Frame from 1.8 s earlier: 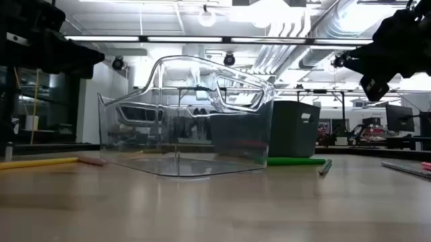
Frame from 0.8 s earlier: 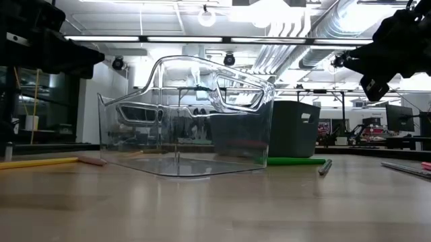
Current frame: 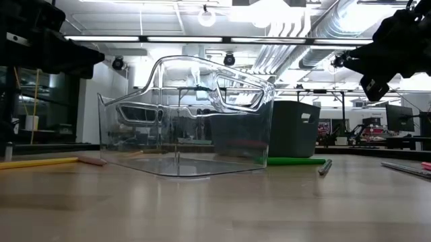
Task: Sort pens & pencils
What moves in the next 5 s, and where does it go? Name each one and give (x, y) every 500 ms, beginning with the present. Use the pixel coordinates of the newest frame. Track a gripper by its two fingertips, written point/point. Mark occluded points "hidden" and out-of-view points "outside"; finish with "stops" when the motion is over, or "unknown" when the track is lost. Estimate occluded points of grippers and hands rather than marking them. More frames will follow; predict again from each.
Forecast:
robot's left gripper: (103, 58)/(100, 57) (103, 58)/(100, 57) (104, 57)/(100, 54) (103, 2)/outside outside outside outside (111, 4)/(110, 1) (112, 22)/(111, 20) (106, 28)/(105, 26) (107, 30)/(106, 28)
robot's right gripper: (348, 58)/(343, 66) (348, 58)/(343, 66) (348, 58)/(343, 66) (340, 22)/(336, 32) outside outside outside (288, 12)/(292, 18) (309, 56)/(316, 59) (352, 71)/(361, 74) (391, 97)/(404, 100)

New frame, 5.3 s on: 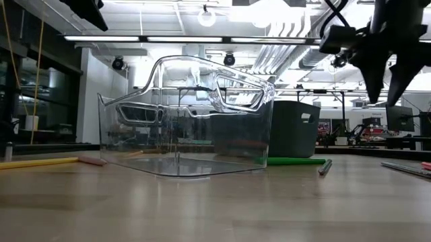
robot's left gripper: (105, 31)/(104, 29) (105, 31)/(103, 30) (99, 35)/(97, 34) (97, 34)/(95, 33) (98, 34)/(96, 33) (96, 36)/(94, 35) stops
robot's right gripper: (373, 105)/(387, 107) (395, 129)/(412, 129) (411, 118)/(430, 117) (411, 128)/(430, 130) (420, 138)/outside (420, 149)/outside (429, 155)/outside (421, 164)/outside (429, 166)/outside (416, 165)/outside (413, 164)/outside

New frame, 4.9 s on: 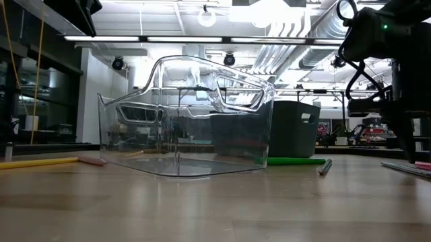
robot's right gripper: (415, 164)/outside (416, 164)/outside (420, 165)/outside (423, 165)/outside (426, 165)/outside (414, 149)/outside (406, 153)/(424, 155) (415, 141)/outside (389, 147)/(405, 151) (421, 137)/outside (422, 162)/outside

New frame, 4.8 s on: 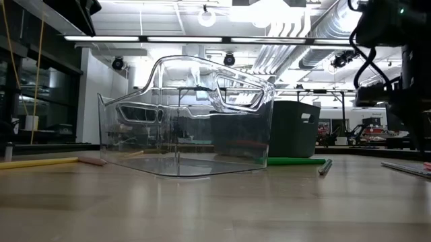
pink pen: (430, 166) (430, 166) (430, 166) (423, 157) (388, 136) (335, 111) (283, 86) (277, 90) (278, 101) hidden hidden
robot's left gripper: (93, 37)/(90, 35) (93, 37)/(90, 36) (93, 37)/(90, 36) (93, 37)/(90, 36) (93, 37)/(90, 36) (93, 37)/(90, 35) (93, 36)/(90, 35) (96, 34)/(94, 33) (100, 38)/(99, 37) (102, 45)/(101, 44) (102, 45)/(101, 44)
robot's right gripper: (426, 154)/outside (426, 171)/outside outside (415, 163)/(420, 164) (356, 125)/(360, 126) (295, 77)/(297, 79) (274, 77)/(275, 78) (274, 83)/(275, 84) (274, 92)/(275, 93) (261, 103)/(262, 103) (262, 109)/(264, 109)

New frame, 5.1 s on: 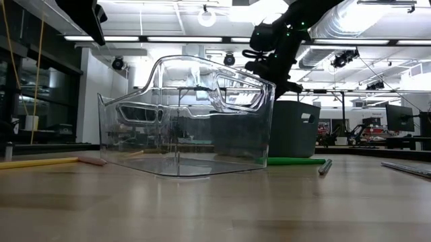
robot's left gripper: (102, 45)/(101, 44) (103, 45)/(102, 44) (115, 22)/(114, 21) (102, 13)/(101, 12) (96, 38)/(93, 37) (77, 69)/(74, 68) (57, 70)/(52, 68) (40, 69)/(35, 66) (45, 73)/(40, 71) (62, 82)/(57, 80) (54, 104)/(49, 103)
robot's right gripper: (262, 109)/(264, 109) (260, 108)/(265, 110) (254, 103)/(259, 105) (227, 57)/(231, 62) (227, 32)/(231, 36) (228, 29)/(232, 34) (227, 28)/(233, 33) (226, 24)/(232, 30) (228, 26)/(233, 31) (230, 23)/(234, 28) (230, 22)/(235, 27)

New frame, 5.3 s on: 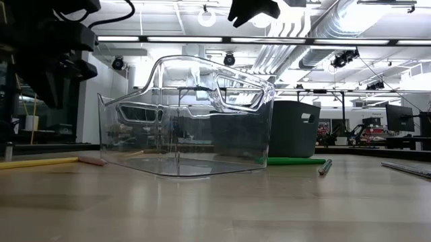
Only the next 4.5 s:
clear plastic bin: (187, 121) (187, 121) (187, 121) (187, 121) (187, 121) (205, 121) (223, 120) stops
robot's left gripper: (60, 109)/(54, 108) (65, 118)/(59, 118) (79, 127)/(74, 127) (76, 132)/(71, 132) (91, 127)/(87, 127) (107, 119)/(104, 118) (125, 106)/(123, 104) (87, 127)/(83, 127) (78, 143)/(72, 143) (79, 144)/(73, 144)

